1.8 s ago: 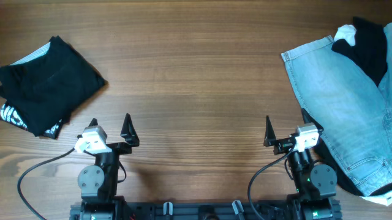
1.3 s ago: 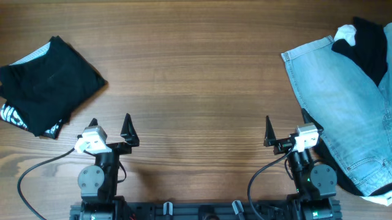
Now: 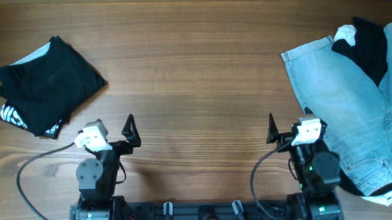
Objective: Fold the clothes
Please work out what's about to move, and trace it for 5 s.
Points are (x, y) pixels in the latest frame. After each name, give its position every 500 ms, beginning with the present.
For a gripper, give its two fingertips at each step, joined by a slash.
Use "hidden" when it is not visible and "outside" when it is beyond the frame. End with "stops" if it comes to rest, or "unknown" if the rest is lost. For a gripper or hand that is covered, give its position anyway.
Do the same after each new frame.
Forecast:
light blue denim shorts: (350, 110) (350, 110) (350, 110) (350, 110) (357, 104) (332, 81) (301, 70) (299, 70) (299, 70) (299, 70) (250, 93)
black shirt with white trim: (361, 110) (361, 110) (361, 110) (361, 110) (361, 110) (356, 113) (353, 114) (353, 114) (353, 114) (353, 114) (349, 108)
robot's left gripper: (101, 119)/(130, 115) (106, 103)/(135, 96) (109, 103)/(137, 95) (109, 103)/(137, 95) (108, 100)/(137, 92) (108, 100)/(137, 92) (110, 96)/(138, 88) (152, 91)/(177, 91) (173, 98)/(197, 97) (153, 98)/(177, 93) (153, 101)/(177, 96)
robot's right gripper: (271, 114)/(306, 109) (269, 90)/(301, 86) (277, 79)/(306, 78) (295, 79)/(308, 80) (325, 48)/(326, 48) (314, 12)/(314, 12) (227, 24)/(249, 22) (270, 67)/(299, 73) (243, 100)/(269, 97) (249, 110)/(249, 110) (178, 118)/(189, 111)

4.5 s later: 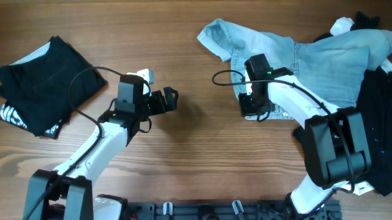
light blue denim shorts: (299, 70) (250, 93) (249, 93) (249, 93) (229, 97) (196, 104) (191, 104) (195, 96) (188, 90) (186, 90) (183, 89)
robot's left gripper: (153, 99)/(177, 94) (153, 102)/(177, 97) (175, 119)/(199, 116) (164, 113)/(188, 106) (178, 121)/(178, 121) (119, 102)/(119, 102) (112, 104)/(113, 103) (120, 86)/(121, 85) (96, 88)/(97, 88) (98, 84)/(109, 77) (100, 93)/(115, 84)
robot's right gripper: (248, 111)/(249, 111) (179, 117)/(191, 109) (229, 75)/(247, 73) (235, 77)/(254, 75) (236, 77)/(256, 75) (211, 62)/(230, 60) (190, 69)/(201, 68) (215, 48)/(216, 48) (222, 56)/(239, 55) (201, 60)/(216, 61) (193, 50)/(208, 56)

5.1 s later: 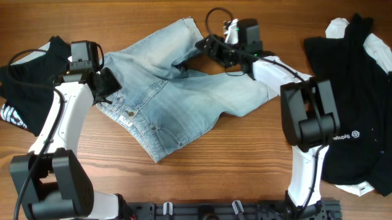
light blue denim shorts: (183, 89) (183, 88) (196, 86) (222, 81) (222, 81) (219, 81) (206, 85) (192, 88) (192, 88) (192, 93) (194, 85)
robot's left gripper: (100, 93)/(115, 84) (100, 93)/(115, 84) (104, 65)/(111, 61) (116, 88)/(140, 76) (154, 137)/(177, 120) (171, 135)/(171, 135) (124, 123)/(124, 122) (124, 123)/(124, 123) (125, 126)/(125, 126) (126, 137)/(126, 137) (116, 131)/(117, 131)
robot's right gripper: (196, 43)/(209, 51) (193, 52)/(205, 65) (232, 44)/(232, 45) (274, 55)/(286, 65) (285, 73)/(300, 83) (284, 79)/(301, 89) (269, 112)/(283, 123) (262, 139)/(276, 152) (254, 143)/(267, 157) (263, 146)/(264, 146) (283, 117)/(284, 118)

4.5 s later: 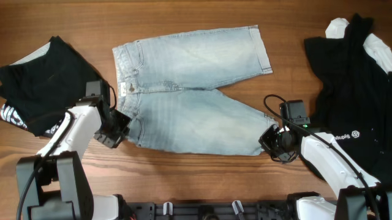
light blue denim shorts: (192, 93) (194, 85) (194, 78) (185, 74) (183, 73) (185, 75) (193, 78) (202, 81) (203, 81) stops
robot's left gripper: (126, 137)/(126, 137) (116, 131)/(117, 131) (116, 96)/(116, 96) (113, 80)/(114, 80) (106, 75)/(106, 74) (87, 79)/(90, 64) (108, 100)/(125, 79) (112, 105)/(130, 86) (130, 97)/(146, 81) (140, 99)/(144, 95) (138, 100)/(148, 91)
robot's right gripper: (263, 146)/(264, 146) (283, 117)/(284, 118) (282, 81)/(284, 82) (256, 57)/(260, 58) (240, 26)/(245, 27) (236, 39)/(247, 41) (239, 66)/(247, 67) (266, 77)/(273, 80) (243, 57)/(250, 58) (218, 58)/(224, 57) (221, 54)/(230, 53)

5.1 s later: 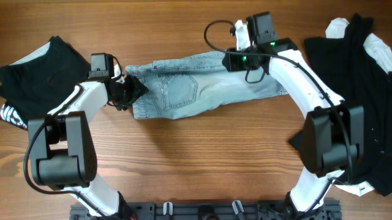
light blue denim shorts: (205, 82) (205, 81) (205, 79) (205, 82) (193, 85) (180, 87) (184, 89) (198, 91) (212, 93) (215, 94) (216, 95)
robot's left gripper: (138, 100)/(148, 90) (138, 100)/(148, 90) (138, 100)/(148, 90) (142, 96)/(143, 95) (136, 96)/(137, 96) (123, 72)/(124, 72) (121, 71)/(121, 71) (172, 63)/(173, 63) (213, 68)/(223, 66) (172, 49)/(185, 44) (173, 72)/(194, 62)
robot's right gripper: (223, 60)/(231, 60) (218, 64)/(225, 63) (218, 56)/(228, 55) (223, 56)/(235, 55) (199, 95)/(207, 94) (159, 113)/(168, 110) (226, 87)/(239, 86) (241, 102)/(252, 101) (241, 103)/(252, 103) (258, 60)/(271, 60) (232, 103)/(243, 102)

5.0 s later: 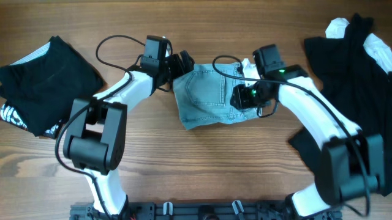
light blue denim shorts: (216, 95) (218, 95) (129, 77) (55, 69) (46, 88) (45, 95) stops
robot's left gripper: (173, 72)/(194, 62) (185, 75)/(201, 69) (176, 70)/(177, 70) (16, 63)/(16, 62) outside/(1, 87) (14, 94)/(26, 66) (119, 90)/(148, 83) (113, 101)/(142, 97) (108, 120)/(142, 119) (108, 124)/(142, 123) (108, 124)/(142, 123)
robot's right gripper: (232, 103)/(243, 102) (234, 101)/(246, 102) (237, 95)/(249, 96) (243, 81)/(258, 81) (243, 81)/(258, 81) (241, 80)/(259, 80) (246, 74)/(274, 77) (276, 76)/(309, 81) (274, 120)/(305, 124) (271, 122)/(301, 126) (276, 126)/(307, 129)

